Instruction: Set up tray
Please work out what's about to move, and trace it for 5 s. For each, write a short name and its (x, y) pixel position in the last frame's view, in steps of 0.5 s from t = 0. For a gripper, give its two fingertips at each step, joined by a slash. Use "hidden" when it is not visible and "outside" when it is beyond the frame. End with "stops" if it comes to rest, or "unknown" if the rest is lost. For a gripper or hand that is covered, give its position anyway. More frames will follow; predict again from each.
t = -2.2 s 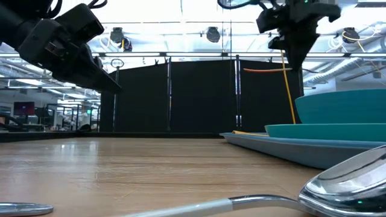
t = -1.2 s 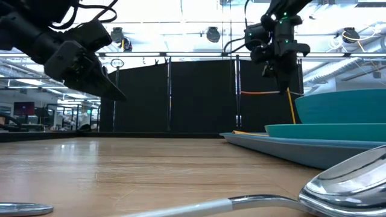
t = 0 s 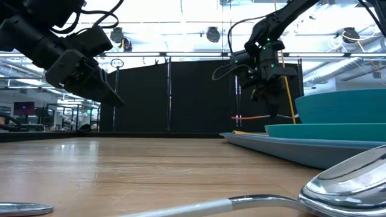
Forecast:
orange-handled utensil: (268, 117) (270, 125) (271, 132) (270, 132) (270, 132) (268, 134) stops
robot's right gripper: (274, 122)/(274, 122) (279, 128)/(279, 128) (284, 136)/(284, 136) (281, 136)/(281, 136) (279, 136)/(279, 136) (289, 144)/(289, 144) (283, 143)/(283, 143) (283, 143)/(282, 143) (281, 137)/(278, 137) (254, 106)/(252, 106) (224, 67)/(222, 72)

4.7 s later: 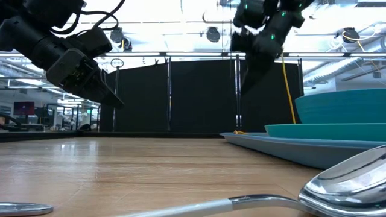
robot's right gripper: (240, 96)/(239, 97) (218, 42)/(215, 51) (210, 45)/(204, 59) (194, 63)/(188, 75) (158, 59)/(158, 67) (126, 30)/(130, 40) (128, 32)/(134, 41) (128, 23)/(134, 33) (157, 33)/(159, 42) (170, 42)/(167, 60) (107, 73)/(121, 105)

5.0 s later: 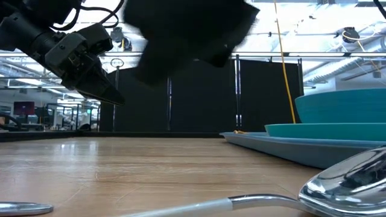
spoon with pink and white handle: (283, 198) (283, 198) (283, 198) (283, 198) (280, 198) (266, 197) (229, 92) (238, 32) (241, 32) (241, 50) (253, 73)
robot's right gripper: (107, 73)/(121, 105) (199, 174)/(190, 177) (194, 203)/(184, 196) outside outside outside (193, 132)/(193, 132) (229, 41)/(229, 41) (239, 41)/(239, 41) (241, 56)/(241, 56) (255, 81)/(255, 81)

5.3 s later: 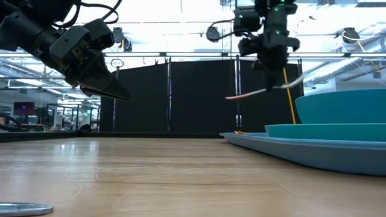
spoon with pink and white handle: (268, 90) (273, 99) (278, 109) (280, 118) (283, 124) (288, 129) (291, 131) hidden hidden hidden hidden
robot's right gripper: (267, 95)/(267, 95) (283, 106)/(283, 106) (280, 115)/(280, 115) (280, 123)/(280, 123) (283, 128)/(283, 128) (286, 136)/(286, 136) (288, 136)/(288, 136) (291, 139)/(291, 139) (290, 142)/(290, 142) (285, 141)/(284, 141) (284, 142)/(283, 142)

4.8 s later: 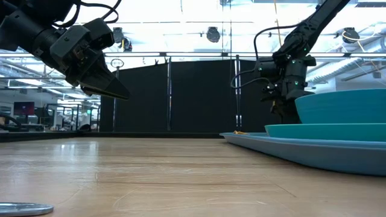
robot's left gripper: (130, 98)/(129, 96) (130, 98)/(129, 96) (130, 98)/(129, 96) (130, 98)/(129, 96) (130, 97)/(130, 95) (130, 97)/(130, 95) (130, 97)/(130, 95) (130, 97)/(130, 94) (134, 91)/(134, 88) (124, 90)/(122, 83) (35, 106)/(25, 99)
robot's right gripper: (284, 141)/(284, 142) (284, 142)/(283, 142) (281, 140)/(279, 139) (252, 108)/(252, 108) (209, 32)/(209, 36) (183, 2)/(183, 6) outside outside (290, 7)/(290, 7) (301, 26)/(301, 26) (300, 28)/(300, 28)

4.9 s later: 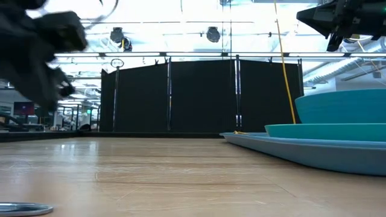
silver table knife: (22, 209) (22, 209) (22, 209) (22, 208) (25, 204) (28, 201) (28, 201) (32, 200) hidden hidden (54, 146)
robot's left gripper: (57, 112)/(50, 105) outside outside outside outside outside outside outside outside outside outside

